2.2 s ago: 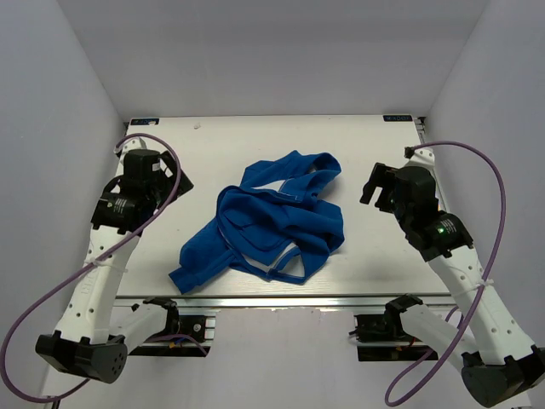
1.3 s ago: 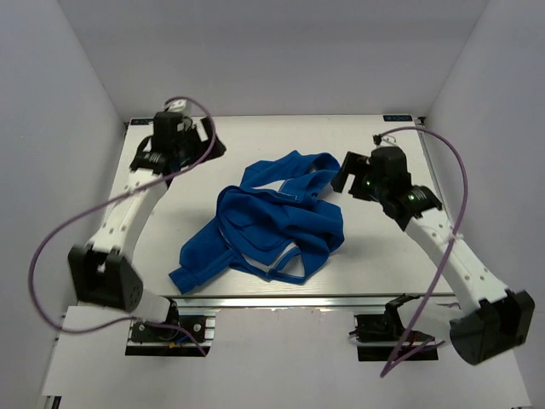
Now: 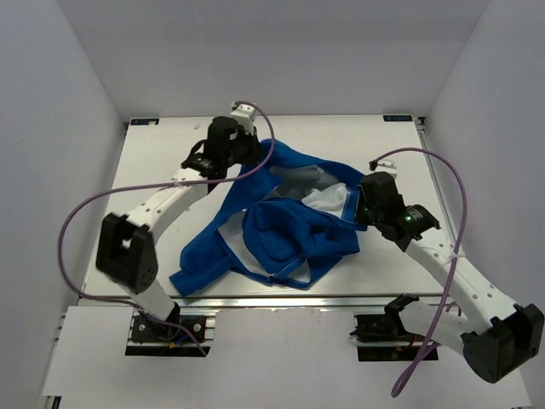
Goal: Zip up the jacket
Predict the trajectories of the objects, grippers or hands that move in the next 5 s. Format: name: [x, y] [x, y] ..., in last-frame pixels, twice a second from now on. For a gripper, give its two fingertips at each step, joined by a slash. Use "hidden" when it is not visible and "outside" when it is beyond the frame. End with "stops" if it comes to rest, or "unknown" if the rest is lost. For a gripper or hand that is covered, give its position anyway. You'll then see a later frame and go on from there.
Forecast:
blue zip-up jacket: [272, 220] [281, 190] [286, 181] [279, 199] [286, 202] [289, 205] [288, 196] [287, 189] [287, 189] [287, 191] [287, 194]
robot's left gripper: [262, 150]/[262, 150] [235, 132]/[235, 132] [140, 87]/[140, 87] [223, 86]/[223, 86] [240, 146]/[264, 142] [211, 197]/[234, 186] [213, 248]/[235, 235] [223, 263]/[242, 251] [237, 255]/[237, 255] [215, 226]/[215, 226] [269, 207]/[269, 207]
robot's right gripper: [358, 210]/[360, 210] [376, 141]/[378, 141] [468, 82]/[471, 81] [349, 72]/[351, 72] [312, 149]/[335, 145] [331, 223]/[355, 225] [333, 199]/[355, 205] [307, 203]/[332, 198] [287, 229]/[291, 228] [316, 224]/[316, 224] [338, 243]/[338, 243]

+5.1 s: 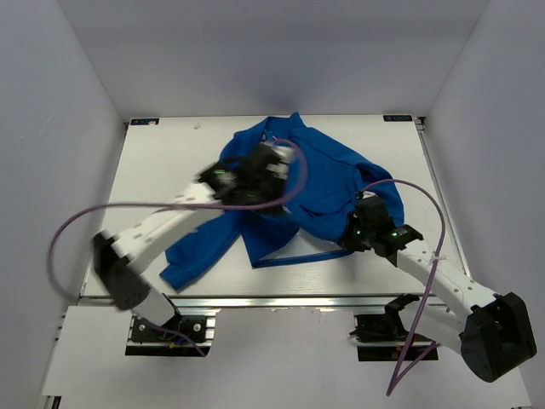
robot's left gripper: [283, 214]/[283, 214] [299, 252]/[324, 269] [251, 221]/[276, 218] [237, 199]/[256, 189] [232, 201]/[251, 192] [221, 203]/[242, 193] [223, 210]/[245, 202] [217, 218]/[240, 210] [217, 220]/[239, 212] [219, 226]/[243, 219] [220, 226]/[243, 219]
robot's right gripper: [339, 242]/[339, 242] [340, 232]/[359, 237] [318, 230]/[341, 226] [307, 248]/[326, 242] [308, 230]/[308, 230] [316, 267]/[324, 267] [311, 253]/[326, 246] [309, 266]/[320, 260] [309, 267]/[318, 263] [305, 267]/[319, 261] [304, 267]/[319, 260]

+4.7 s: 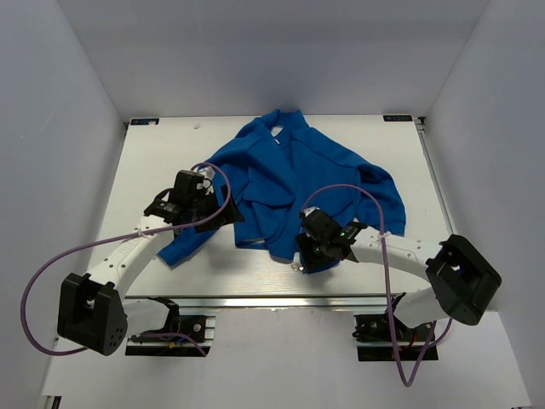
robot's left gripper: [220, 226]/[243, 219] [220, 227]/[244, 220] [235, 229]/[259, 227] [271, 249]/[296, 254] [273, 252]/[295, 258] [273, 251]/[291, 256] [283, 252]/[283, 252] [290, 230]/[290, 230] [290, 194]/[290, 194] [295, 190]/[295, 190] [297, 190]/[297, 190]
robot's right gripper: [305, 266]/[320, 260] [305, 264]/[318, 260] [311, 260]/[311, 260] [323, 246]/[323, 246] [326, 253]/[326, 253] [326, 254]/[326, 254] [327, 255]/[327, 255] [327, 235]/[327, 235] [316, 199]/[316, 199] [309, 191]/[309, 191] [309, 190]/[309, 190]

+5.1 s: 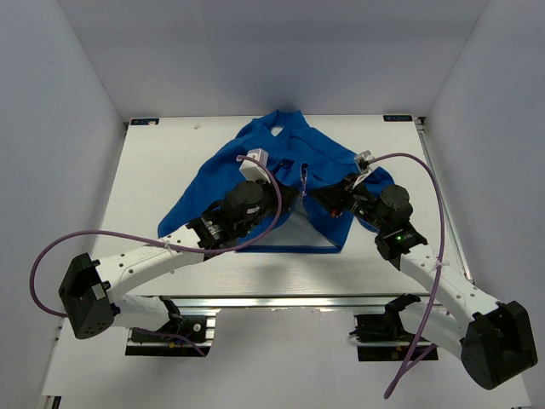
robot's left gripper: [297, 190]/[297, 190] [296, 189]/[296, 189] [299, 191]/[299, 191] [300, 193]/[300, 193] [300, 201]/[300, 201] [301, 208]/[301, 208] [300, 223]/[300, 223] [304, 248]/[304, 248] [306, 250]/[306, 250] [310, 245]/[310, 245] [309, 246]/[309, 246]
robot's right gripper: [309, 190]/[309, 190] [310, 189]/[310, 189] [311, 188]/[311, 188] [311, 189]/[311, 189] [312, 196]/[312, 196] [312, 198]/[312, 198] [310, 204]/[310, 204] [316, 230]/[321, 230] [315, 233]/[330, 228] [314, 251]/[326, 246] [309, 264]/[320, 260]

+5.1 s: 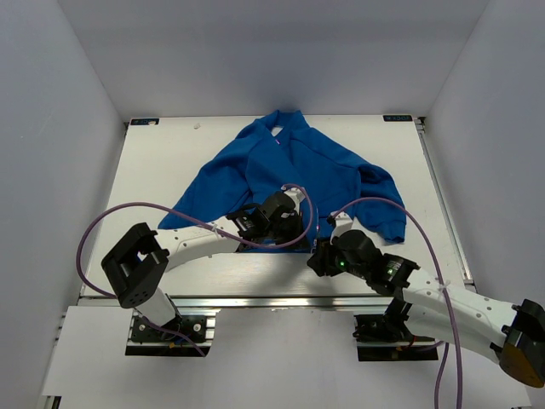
robot's right gripper: [308, 262]/[317, 259] [307, 255]/[317, 253] [306, 253]/[317, 251] [310, 248]/[314, 248] [313, 249]/[313, 249] [315, 253]/[315, 253] [311, 255]/[312, 255] [310, 255]/[311, 255] [313, 258]/[313, 258] [308, 256]/[309, 256] [304, 256]/[308, 255]

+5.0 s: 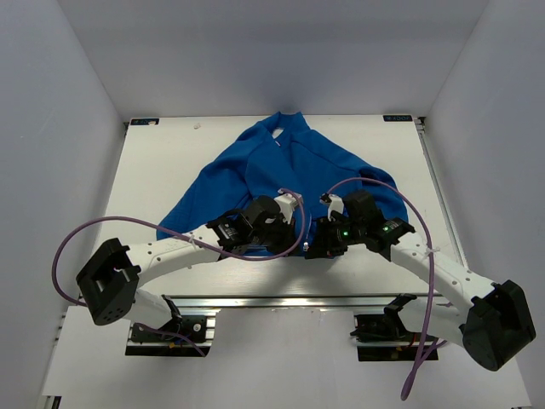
robot's left gripper: [301, 251]/[301, 251] [300, 252]/[300, 252] [302, 251]/[302, 251] [297, 249]/[303, 253] [270, 221]/[292, 239] [286, 214]/[303, 238] [297, 212]/[311, 235] [307, 216]/[307, 217] [305, 217]/[305, 217] [298, 221]/[298, 221] [286, 224]/[286, 224]
robot's right gripper: [304, 256]/[308, 255] [307, 254]/[307, 254] [313, 248]/[313, 248] [315, 241]/[315, 241] [314, 229]/[314, 229] [314, 217]/[314, 217] [312, 219]/[312, 219] [311, 219]/[311, 219] [311, 211]/[311, 211] [308, 208]/[308, 208] [313, 172]/[313, 172]

